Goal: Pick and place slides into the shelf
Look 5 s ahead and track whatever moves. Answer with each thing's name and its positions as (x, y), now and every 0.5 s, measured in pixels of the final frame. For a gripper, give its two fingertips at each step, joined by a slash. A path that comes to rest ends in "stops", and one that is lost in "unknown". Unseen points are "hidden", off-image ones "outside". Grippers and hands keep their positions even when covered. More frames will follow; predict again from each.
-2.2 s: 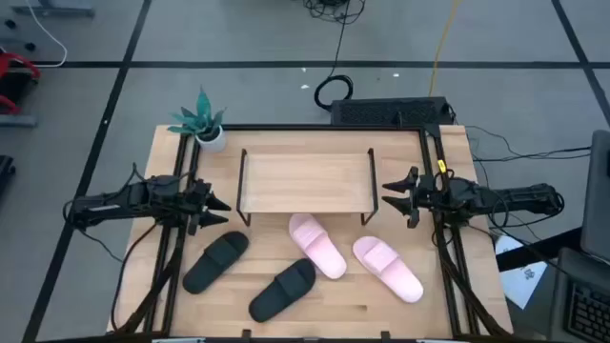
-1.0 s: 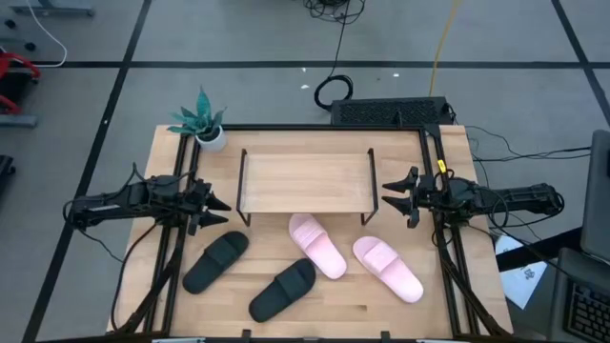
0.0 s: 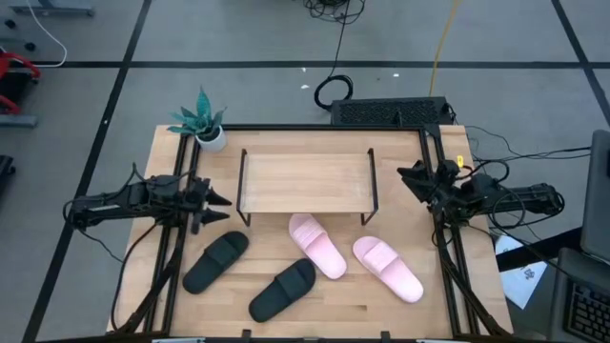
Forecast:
robot's left gripper: (232, 204)/(231, 216) (233, 190)/(233, 202) (220, 174)/(213, 183) (150, 135)/(141, 148) (197, 166)/(193, 173) (183, 196)/(189, 200) (192, 234)/(199, 243) (188, 265)/(197, 276) (188, 256)/(200, 267) (192, 254)/(203, 264) (195, 250)/(206, 261)
robot's right gripper: (401, 177)/(397, 170) (409, 171)/(402, 164) (453, 157)/(445, 147) (487, 155)/(476, 136) (447, 199)/(428, 190) (466, 195)/(446, 184) stops

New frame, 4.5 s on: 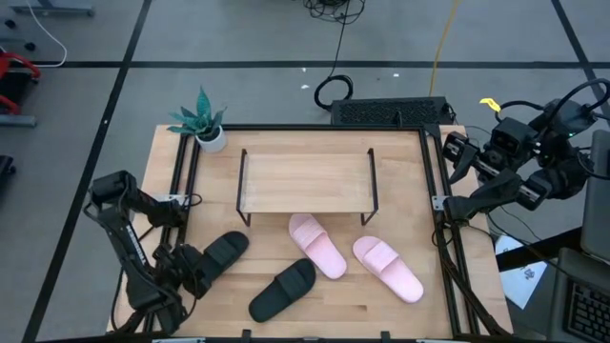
robot's left gripper: (192, 254)/(203, 264) (195, 250)/(206, 261) (204, 265)/(215, 271) (207, 265)/(219, 269) (211, 263)/(223, 266) (201, 265)/(212, 274) (209, 246)/(210, 262) (217, 255)/(214, 270) (219, 250)/(217, 263) (222, 243)/(220, 256) (212, 245)/(212, 247)
robot's right gripper: (466, 197)/(447, 184) (468, 195)/(449, 182) (458, 198)/(440, 185) (452, 202)/(434, 189) (455, 200)/(437, 187) (454, 200)/(436, 187) (448, 196)/(431, 182) (445, 197)/(429, 182) (441, 195)/(426, 180) (432, 197)/(417, 183) (433, 196)/(418, 181)

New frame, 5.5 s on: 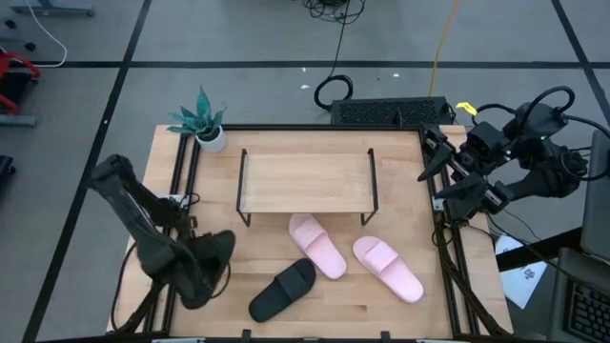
black slide sandal: (210, 263) (229, 248) (274, 183) (275, 181) (275, 180) (275, 178) (269, 184) (263, 184) stops
robot's left gripper: (206, 246)/(206, 247) (234, 222)/(234, 222) (271, 159)/(271, 159) (268, 151)/(268, 151) (269, 153)/(269, 153) (268, 159)/(268, 159) (259, 158)/(259, 158) (253, 162)/(253, 162) (256, 162)/(256, 162) (255, 159)/(255, 159) (250, 163)/(250, 163)
robot's right gripper: (434, 195)/(419, 180) (434, 196)/(418, 181) (434, 196)/(419, 181) (430, 198)/(416, 183) (430, 199)/(416, 184) (429, 200)/(415, 185) (428, 200)/(415, 184) (424, 195)/(412, 179) (419, 189)/(408, 172) stops

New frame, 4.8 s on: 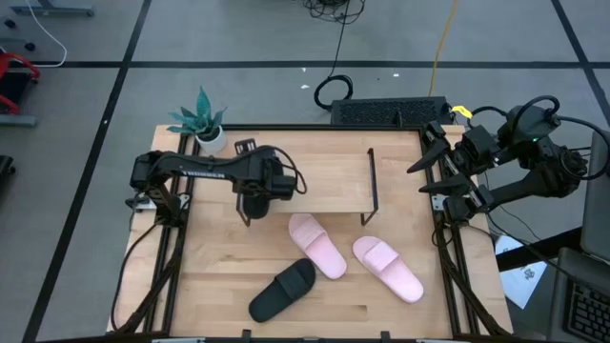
robot's left gripper: (251, 162)/(251, 162) (250, 163)/(250, 163) (249, 163)/(250, 167) (249, 164)/(250, 169) (249, 166)/(250, 172) (249, 167)/(250, 172) (253, 168)/(255, 173) (257, 170)/(259, 176) (258, 172)/(260, 177) stops

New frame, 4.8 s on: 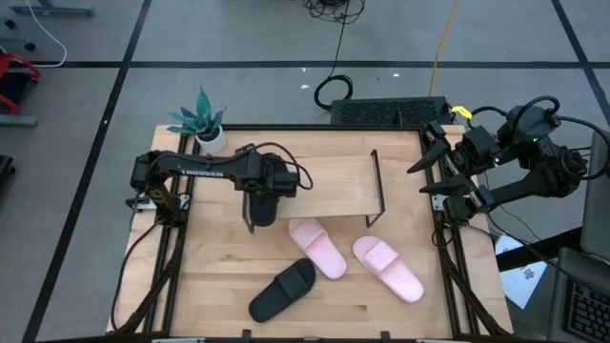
black slide sandal: (266, 190) (272, 192) (272, 194) (273, 194) (274, 196) (275, 202) stops
wooden shelf with black metal legs: (314, 189) (320, 191) (320, 191) (320, 191) (322, 193) (324, 199) stops
robot's left gripper: (260, 169)/(262, 174) (265, 170)/(267, 175) (266, 172)/(268, 177) (267, 174)/(269, 179) (269, 175)/(270, 180) (274, 177)/(275, 182) stops
robot's right gripper: (420, 190)/(409, 173) (419, 190)/(409, 173) (407, 194)/(397, 178) stops

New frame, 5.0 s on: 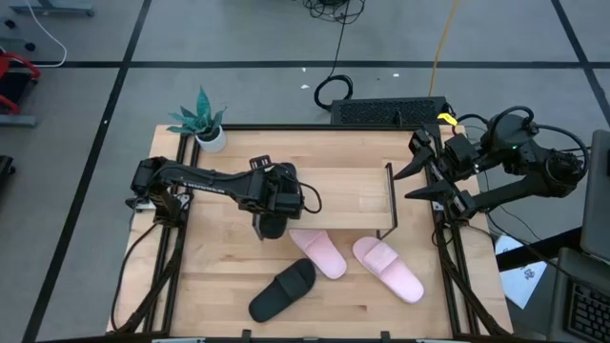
robot's left gripper: (274, 176)/(276, 182) (273, 172)/(278, 186) (277, 173)/(282, 188) (271, 185)/(276, 200) (272, 185)/(278, 201) (274, 182)/(280, 198) (271, 192)/(278, 208) (304, 187)/(311, 204) (311, 198)/(317, 215) (302, 199)/(307, 215) (293, 197)/(298, 213)

